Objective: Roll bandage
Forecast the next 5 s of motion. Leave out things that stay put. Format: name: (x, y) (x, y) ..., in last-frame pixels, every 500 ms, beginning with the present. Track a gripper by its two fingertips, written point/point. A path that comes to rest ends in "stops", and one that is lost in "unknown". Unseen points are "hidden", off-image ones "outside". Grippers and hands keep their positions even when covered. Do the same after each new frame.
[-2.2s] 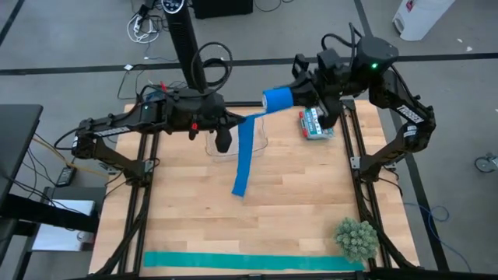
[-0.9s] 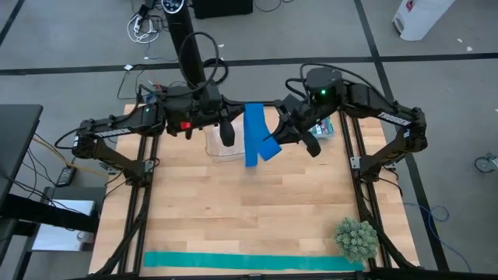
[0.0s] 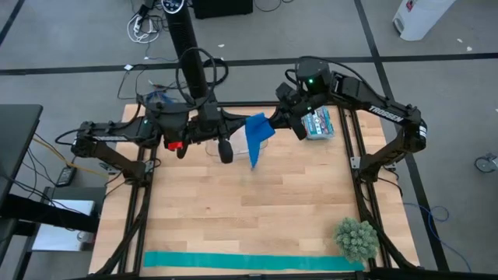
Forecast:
blue bandage roll: (258, 133) (258, 131) (259, 121) (268, 122) (268, 127) (268, 129) (266, 129) (262, 126) (255, 116) (250, 109) (247, 106)
robot's left gripper: (251, 118)/(251, 118) (252, 120)/(252, 121) (252, 133)/(253, 140) (248, 137)/(251, 143) (249, 143)/(254, 150) (250, 144)/(256, 153) (252, 138)/(258, 145) (247, 122)/(247, 122) (238, 79)/(238, 79) (235, 72)/(235, 72) (232, 67)/(232, 67)
robot's right gripper: (264, 128)/(264, 128) (266, 121)/(266, 121) (264, 111)/(264, 111) (277, 117)/(277, 117) (275, 122)/(275, 122) (273, 121)/(273, 121) (272, 121)/(272, 121) (276, 127)/(276, 127) (278, 143)/(278, 143) (267, 144)/(267, 144) (270, 139)/(270, 139)

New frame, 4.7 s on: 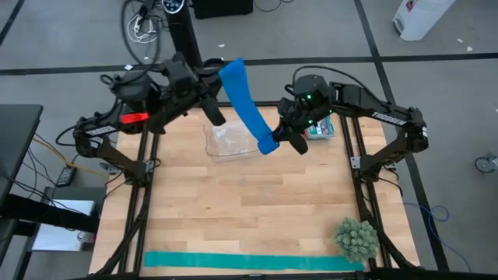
blue bandage roll: (248, 107) (246, 105) (241, 102) (239, 102) (237, 103) (237, 105) (246, 115) (248, 115) (251, 116) (255, 117) (261, 122)
robot's left gripper: (232, 66)/(232, 66) (230, 68)/(231, 69) (220, 68)/(220, 69) (219, 72)/(219, 72) (218, 80)/(218, 81) (225, 91)/(225, 91) (242, 119)/(242, 119) (242, 131)/(242, 131) (241, 136)/(241, 136) (250, 149)/(251, 149) (254, 153)/(257, 164)
robot's right gripper: (268, 141)/(268, 141) (270, 139)/(270, 139) (268, 131)/(268, 131) (268, 129)/(268, 129) (264, 127)/(264, 127) (262, 115)/(262, 115) (262, 106)/(262, 106) (263, 100)/(263, 100) (267, 90)/(267, 90) (266, 81)/(266, 81) (272, 82)/(272, 82)

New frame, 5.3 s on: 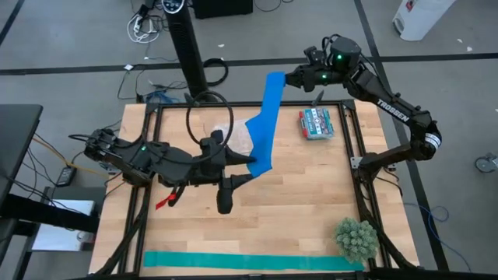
blue bandage roll: (265, 126) (269, 122) (281, 98) (285, 97) (285, 101) (285, 106) (286, 108) (289, 107) (292, 109) (294, 112) (291, 107)
robot's left gripper: (257, 162)/(260, 176) (250, 165)/(254, 178) (238, 175)/(240, 188) (244, 138)/(251, 148) (264, 126)/(270, 135) (269, 121)/(276, 130) (274, 126)/(280, 135) (279, 133)/(280, 135) (288, 148)/(288, 148) (288, 148)/(288, 148) (287, 142)/(287, 142)
robot's right gripper: (277, 78)/(277, 78) (280, 79)/(280, 79) (281, 79)/(281, 79) (280, 79)/(280, 79) (281, 80)/(281, 80) (280, 85)/(280, 85) (281, 87)/(281, 87) (283, 84)/(283, 84) (292, 78)/(292, 78) (301, 65)/(301, 65) (302, 63)/(302, 63)

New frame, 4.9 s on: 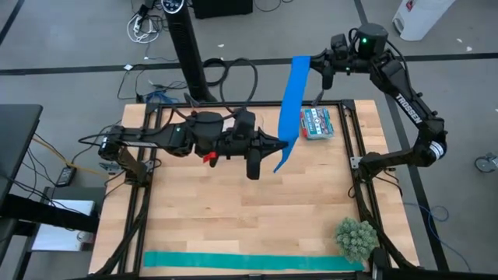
blue bandage roll: (293, 107) (284, 107) (276, 88) (272, 93) (262, 104) (267, 110) (278, 114) (273, 115) (260, 115) (248, 113) (242, 110)
robot's left gripper: (287, 143)/(287, 143) (270, 119)/(270, 119) (248, 89)/(248, 89) (238, 76)/(238, 76) (209, 64)/(209, 65) (200, 62)/(201, 62) (200, 64)/(200, 64) (198, 62)/(198, 62) (200, 62)/(200, 62) (202, 65)/(202, 65) (205, 69)/(205, 69)
robot's right gripper: (302, 62)/(302, 62) (306, 76)/(306, 76) (306, 84)/(306, 84) (303, 110)/(303, 110) (318, 140)/(318, 140) (335, 153)/(335, 153) (353, 152)/(353, 152) (345, 162)/(345, 162) (311, 163)/(311, 163) (294, 155)/(294, 155) (281, 148)/(281, 148)

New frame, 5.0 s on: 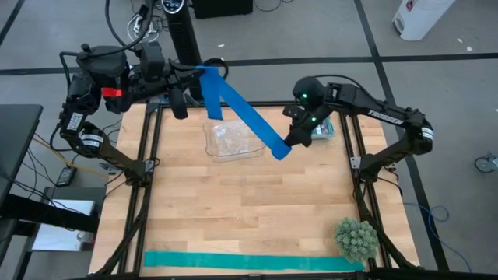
blue bandage roll: (242, 110) (243, 108) (243, 105) (246, 101) (244, 93) (240, 88) (246, 93) (254, 91) (265, 95) (273, 98) (282, 100)
robot's left gripper: (205, 69)/(205, 69) (212, 76)/(212, 77) (225, 84)/(225, 85) (234, 91)/(234, 91) (223, 79)/(223, 79) (214, 76)/(214, 76) (226, 92)/(226, 92) (240, 111)/(240, 112) (257, 129)/(257, 129) (259, 136)/(259, 137) (267, 141)/(273, 154)
robot's right gripper: (281, 148)/(281, 148) (276, 130)/(276, 130) (272, 118)/(272, 118) (273, 101)/(273, 101) (271, 92)/(271, 92) (272, 89)/(272, 89) (276, 81)/(276, 81) (278, 59)/(278, 59) (280, 51)/(280, 51) (286, 49)/(286, 49) (294, 49)/(294, 49)

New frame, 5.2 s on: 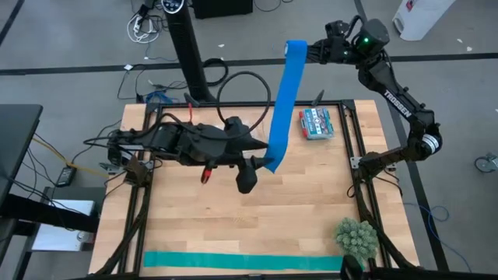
blue bandage roll: (286, 101) (291, 89) (297, 78) (301, 86) (301, 91) (301, 91) (300, 90) (301, 91) (304, 85) stops
robot's left gripper: (268, 147)/(273, 160) (252, 145)/(258, 157) (267, 122)/(274, 131) (283, 112)/(288, 121) (282, 112)/(288, 121) (280, 111)/(286, 121) (288, 111)/(294, 121) (295, 120)/(296, 121) (288, 121)/(288, 121) (281, 114)/(281, 114) (279, 97)/(279, 98)
robot's right gripper: (295, 49)/(295, 49) (297, 51)/(297, 51) (300, 55)/(300, 55) (310, 57)/(310, 57) (308, 63)/(308, 63) (308, 63)/(308, 63) (306, 63)/(306, 63) (307, 62)/(307, 62) (313, 55)/(313, 55) (315, 57)/(315, 57) (313, 74)/(313, 74)

